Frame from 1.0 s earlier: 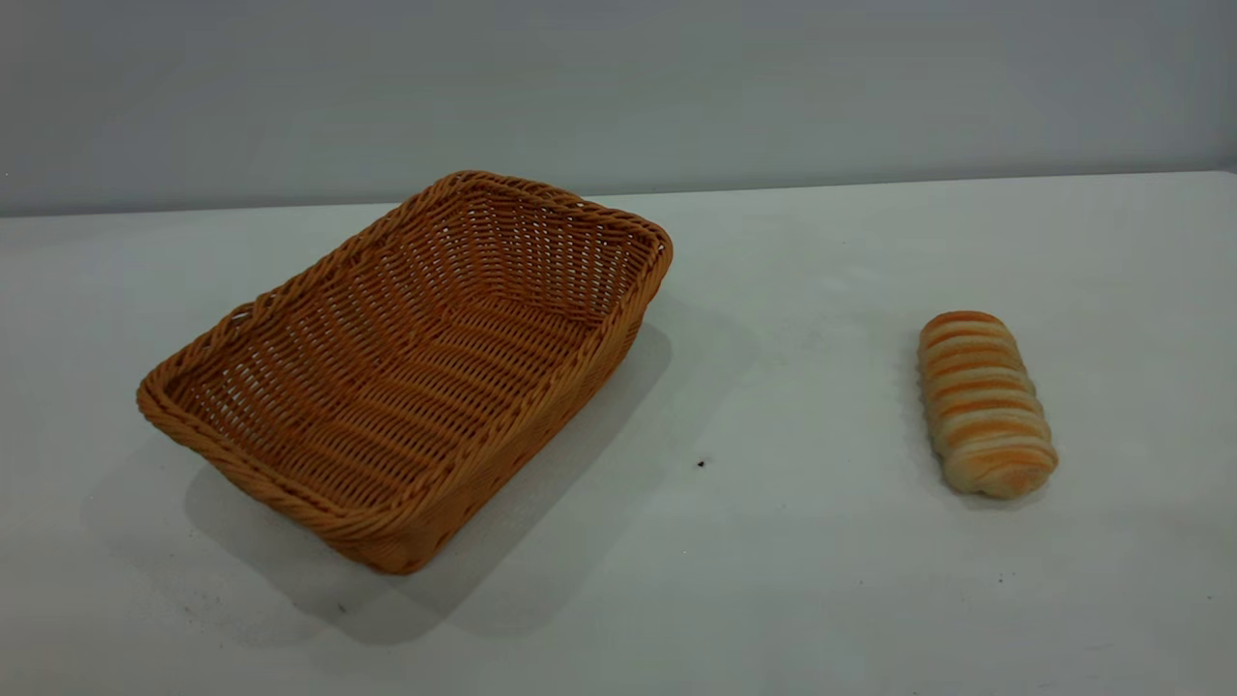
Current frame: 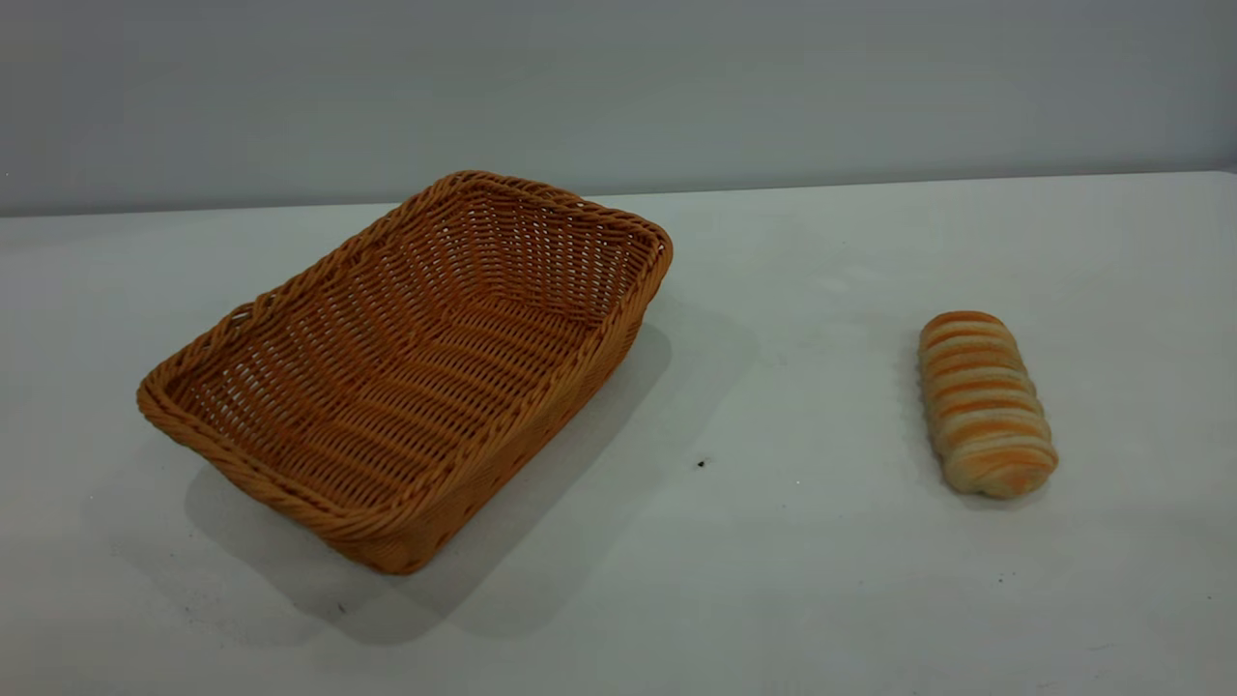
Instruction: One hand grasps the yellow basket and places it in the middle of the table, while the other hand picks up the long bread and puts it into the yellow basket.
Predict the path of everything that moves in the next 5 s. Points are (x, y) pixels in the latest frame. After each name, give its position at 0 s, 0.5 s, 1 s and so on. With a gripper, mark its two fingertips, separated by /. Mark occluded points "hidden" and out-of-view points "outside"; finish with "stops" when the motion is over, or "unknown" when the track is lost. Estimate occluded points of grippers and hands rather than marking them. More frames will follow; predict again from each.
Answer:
yellow-brown wicker basket: (410, 367) (410, 367) (410, 367) (410, 367) (410, 367) (410, 367) (445, 375) (547, 343) (596, 346) (599, 358) (599, 358)
long striped bread: (986, 404) (986, 404) (986, 404) (986, 404) (986, 404) (986, 404) (986, 404) (986, 404) (986, 404) (983, 392) (945, 318)
robot's left gripper: outside outside outside outside (151, 488)/(236, 423) (239, 545)/(303, 488) (271, 501)/(284, 489) (377, 331)/(390, 326) (412, 382)/(425, 379) (350, 361)/(430, 345) (176, 21)/(265, 8)
robot's right gripper: outside outside outside (1096, 74)/(1178, 73) (856, 166)/(927, 158) (855, 167)/(927, 159) (876, 178)/(947, 169) (1025, 197)/(1102, 194) (983, 313)/(1052, 307) (952, 396)/(1013, 391) (980, 271)/(986, 271)

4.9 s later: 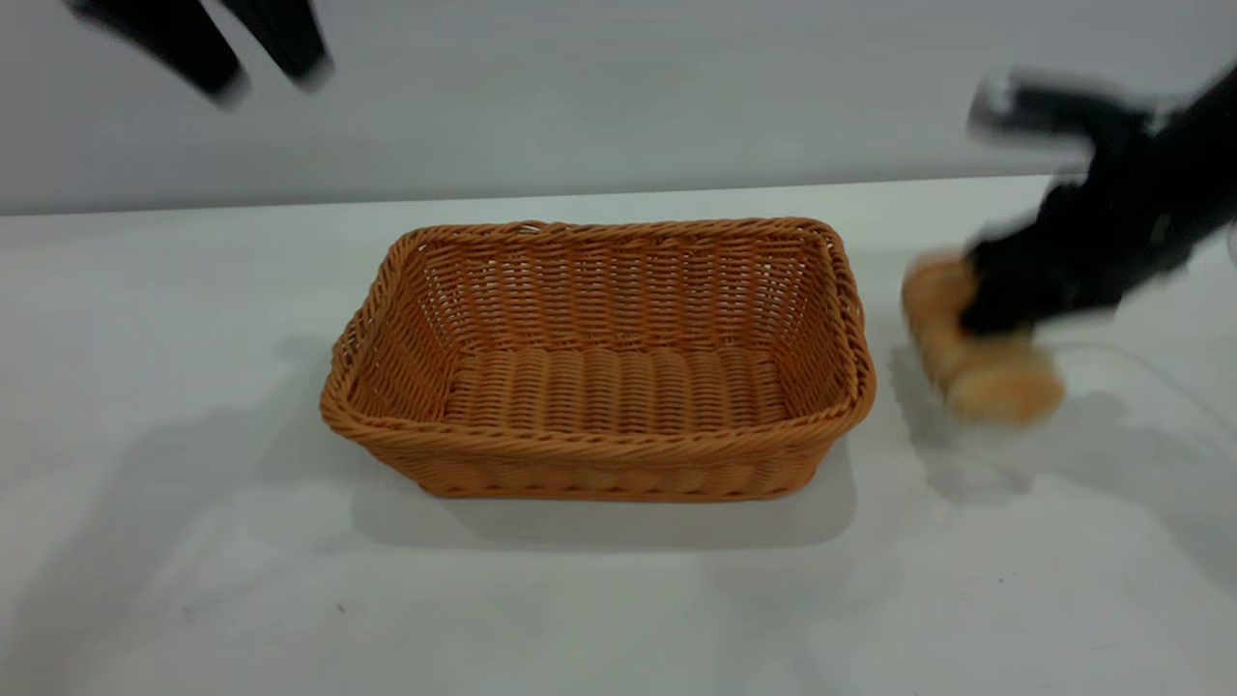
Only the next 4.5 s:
long striped bread: (980, 340) (759, 217) (601, 374) stops
robot's left gripper: (237, 95)/(320, 80) outside outside outside outside outside outside outside outside outside
robot's right gripper: (973, 340)/(979, 340) (744, 207)/(756, 205) (591, 320)/(655, 292) (925, 108)/(982, 110) outside outside outside outside outside outside

